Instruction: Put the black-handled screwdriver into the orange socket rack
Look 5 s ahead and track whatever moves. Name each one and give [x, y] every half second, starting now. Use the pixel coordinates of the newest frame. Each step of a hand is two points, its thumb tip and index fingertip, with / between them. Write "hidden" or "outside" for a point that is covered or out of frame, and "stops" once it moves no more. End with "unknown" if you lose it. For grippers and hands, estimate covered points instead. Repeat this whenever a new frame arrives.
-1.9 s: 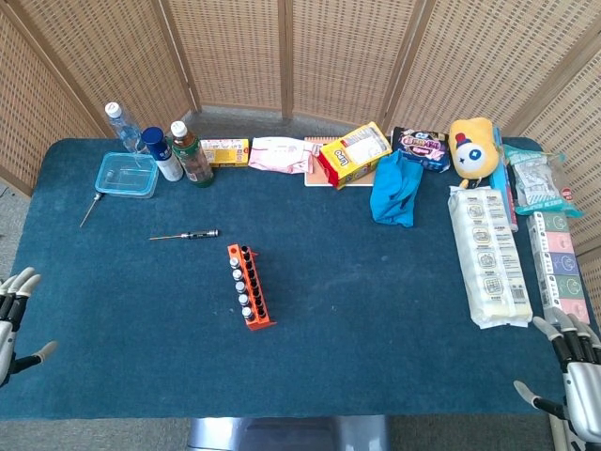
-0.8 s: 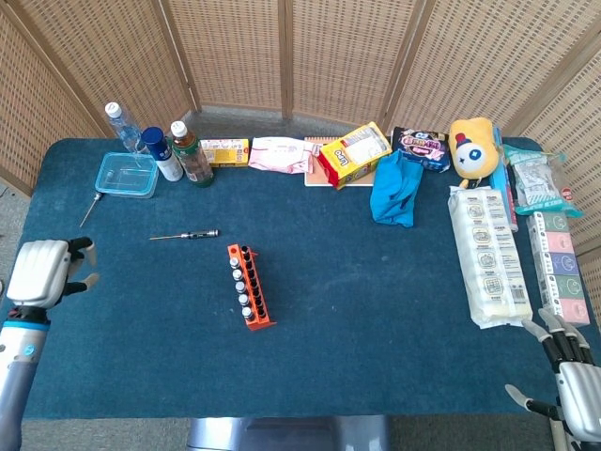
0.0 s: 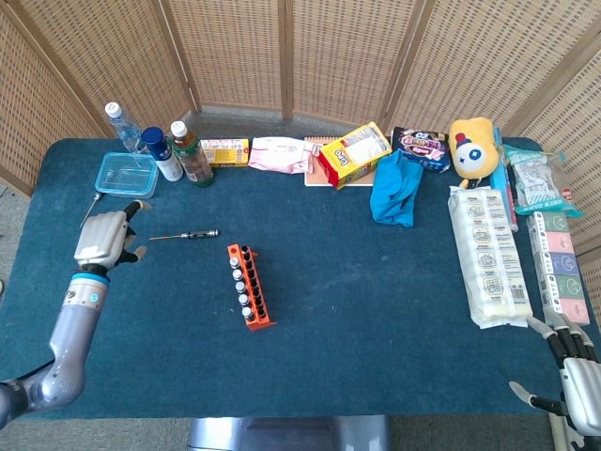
left robot hand: [145, 248]/[150, 208] [166, 243]/[172, 211] [183, 244]/[187, 217] [193, 252]/[196, 221] [199, 262]/[204, 226] [204, 263]/[209, 223] [204, 265]/[211, 222] [203, 269]/[212, 227] [201, 276]/[209, 234] [196, 279]/[205, 236] [196, 263]/[206, 227]

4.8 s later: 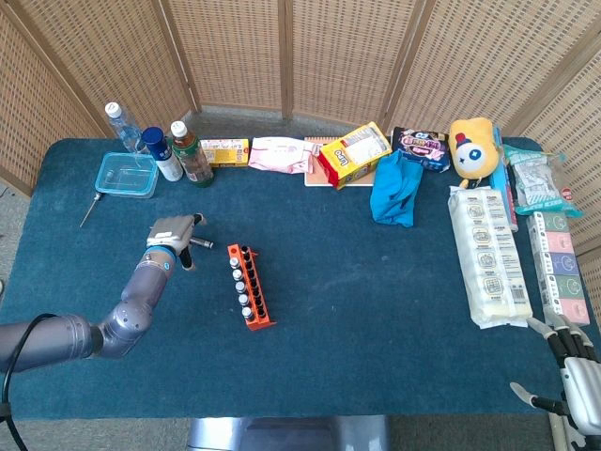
left robot hand: [193, 269]/[205, 224] [199, 255]/[208, 231] [198, 253]/[208, 235] [198, 252]/[209, 237] [199, 251]/[209, 239] [201, 250]/[210, 241] [203, 249]/[211, 240] [207, 248]/[212, 240] stops

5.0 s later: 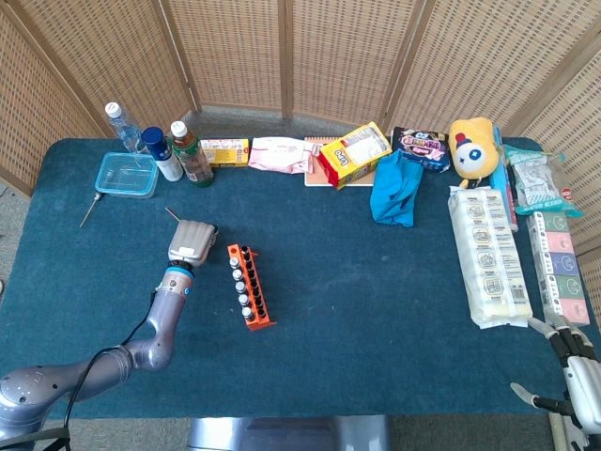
black-handled screwdriver: [190, 228] [188, 224] [180, 224] [188, 224] [193, 230] [200, 245] [209, 255] [216, 254] [217, 255] [217, 254] [221, 251]
left robot hand: [207, 244]/[211, 240] [200, 236]/[204, 231] [177, 225]/[185, 224] [179, 227]/[186, 224] [177, 235]/[186, 228] [183, 250]/[193, 241] [193, 257]/[203, 249] [201, 257]/[211, 248] [204, 258]/[213, 249] [205, 256]/[213, 247] [210, 252]/[218, 244]
right robot hand: [511, 383]/[528, 319] [507, 385]/[523, 320] [502, 388]/[517, 323] [502, 389]/[517, 324] [501, 390]/[516, 324] [501, 389]/[515, 324] [502, 389]/[517, 323] [504, 388]/[520, 323] stops

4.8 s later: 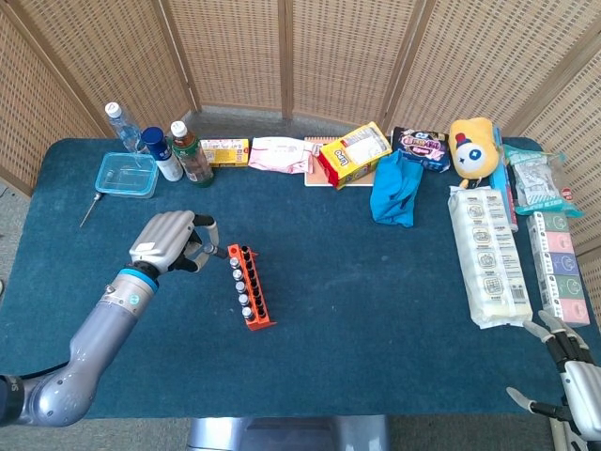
left robot hand: [208, 254]/[215, 244] [213, 250]/[222, 242] [215, 246]/[224, 238] [219, 248]/[227, 241] [220, 248]/[228, 241] [219, 250]/[228, 243] stops

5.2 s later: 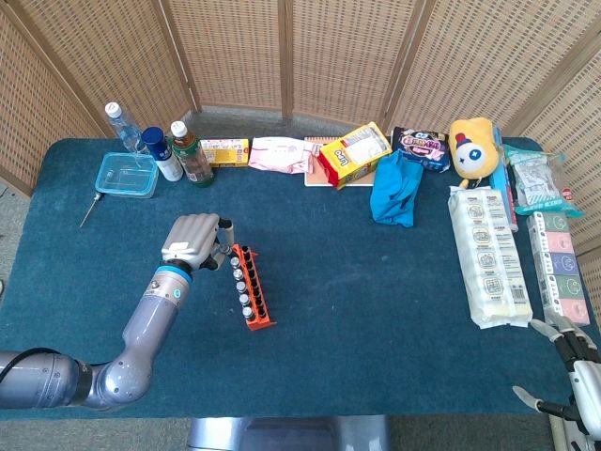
left robot hand: [222, 254]/[230, 245] [221, 255]/[229, 246] [223, 257]/[230, 248] [222, 256]/[230, 241] [224, 255]/[233, 239] [231, 258]/[239, 244] [234, 260]/[242, 245] [234, 257]/[245, 236] [235, 261]/[248, 239] [226, 263]/[239, 242] [227, 282]/[253, 232]

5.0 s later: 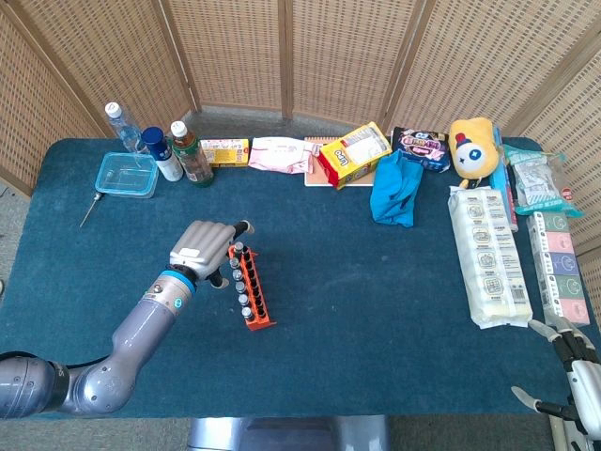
left robot hand: [227, 282]/[253, 232] [279, 254]/[240, 252] [280, 261]/[246, 242] [277, 259]/[254, 221] [276, 271]/[254, 239] [278, 277]/[256, 245] [272, 278]/[250, 246] [265, 279]/[242, 247] [266, 273]/[244, 240] [218, 260]/[204, 186] [42, 317]/[29, 241]
right robot hand: [512, 387]/[529, 321] [511, 387]/[529, 321] [512, 387]/[529, 321] [512, 387]/[529, 321] [514, 386]/[532, 320] [513, 386]/[531, 320] [513, 386]/[531, 320] [511, 387]/[529, 322] [510, 388]/[528, 322] [509, 388]/[527, 322] [524, 380]/[547, 315]

